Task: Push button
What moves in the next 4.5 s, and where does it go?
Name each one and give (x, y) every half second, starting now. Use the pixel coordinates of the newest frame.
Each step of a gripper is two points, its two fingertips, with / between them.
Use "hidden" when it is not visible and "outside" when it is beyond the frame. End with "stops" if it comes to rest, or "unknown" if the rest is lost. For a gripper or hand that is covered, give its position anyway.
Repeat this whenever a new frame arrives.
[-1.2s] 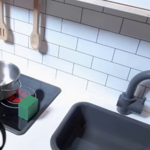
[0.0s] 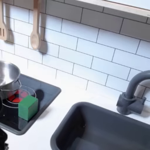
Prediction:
black robot gripper: outside (12, 130)/(0, 124) (12, 111)/(2, 105) outside outside outside outside outside outside outside

